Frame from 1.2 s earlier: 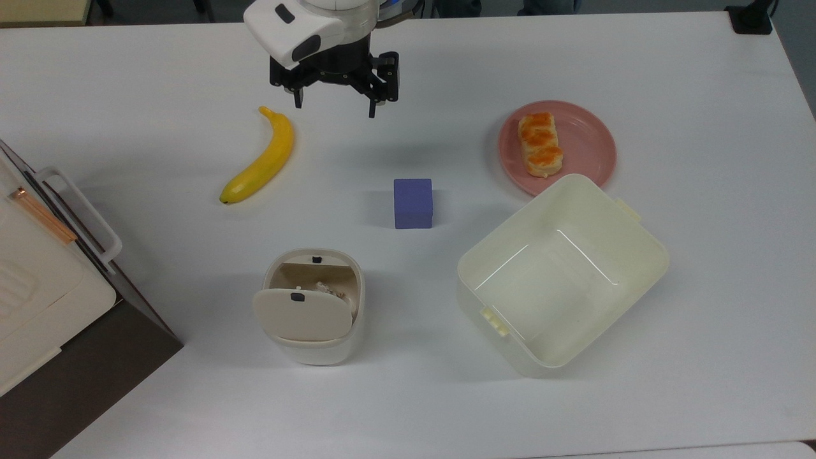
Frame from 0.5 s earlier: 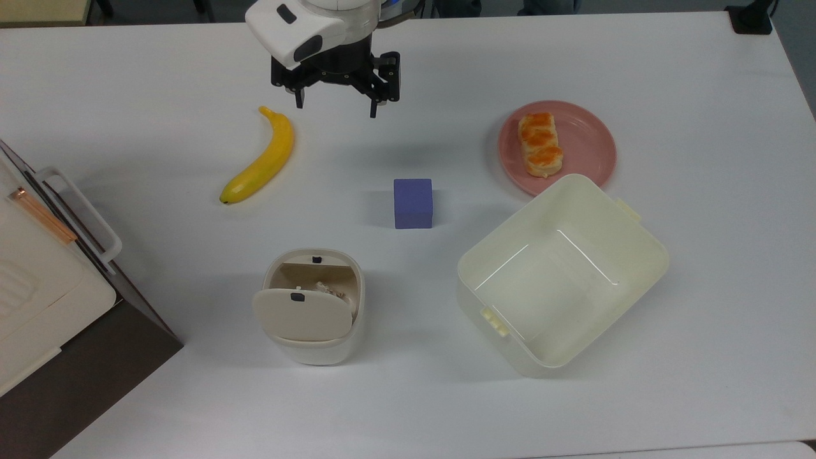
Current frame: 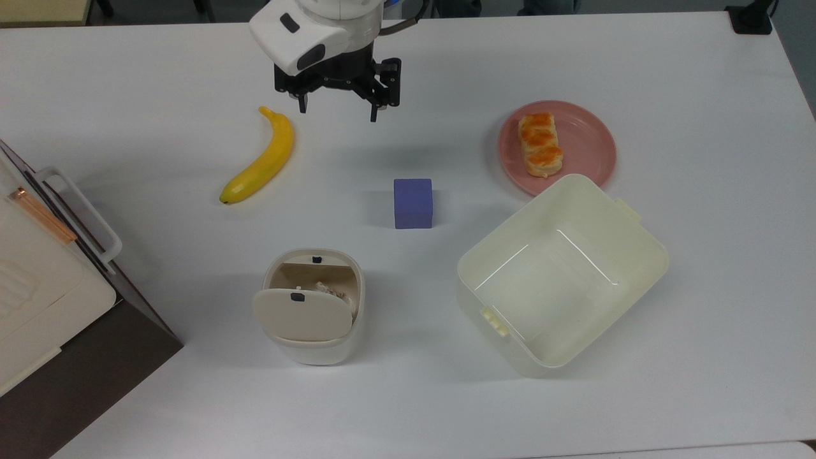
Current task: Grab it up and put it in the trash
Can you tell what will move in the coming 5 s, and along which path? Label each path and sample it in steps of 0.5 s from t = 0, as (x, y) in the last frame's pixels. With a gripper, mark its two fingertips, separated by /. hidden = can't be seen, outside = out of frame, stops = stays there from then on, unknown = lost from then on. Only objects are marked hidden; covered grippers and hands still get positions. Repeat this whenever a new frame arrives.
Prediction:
purple cube: (413, 204) (413, 204) (413, 204) (413, 204) (413, 204) (413, 204) (413, 204) (416, 205) (412, 206) (341, 199) (293, 212)
gripper: (307, 108)/(371, 116) (308, 109)/(372, 117) (310, 110)/(374, 118) (309, 110)/(375, 118) (314, 111)/(380, 118) (322, 117)/(386, 123) (359, 139)/(416, 140) (387, 218)/(439, 220) (402, 230)/(435, 232) (315, 212)/(351, 217) (273, 247)/(308, 254)

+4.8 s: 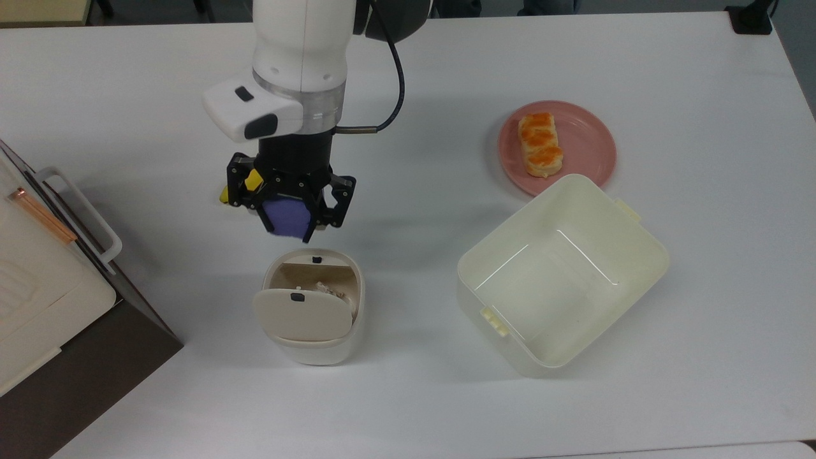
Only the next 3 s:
purple cube: (289, 213) (300, 211) (349, 160) (338, 181) (301, 165) (292, 166) (292, 166)
gripper: (272, 234)/(307, 241) (281, 248)/(315, 256) (332, 176)/(364, 173) (339, 196)/(395, 194) (345, 204)/(404, 204) (313, 182)/(375, 197) (281, 174)/(345, 190)

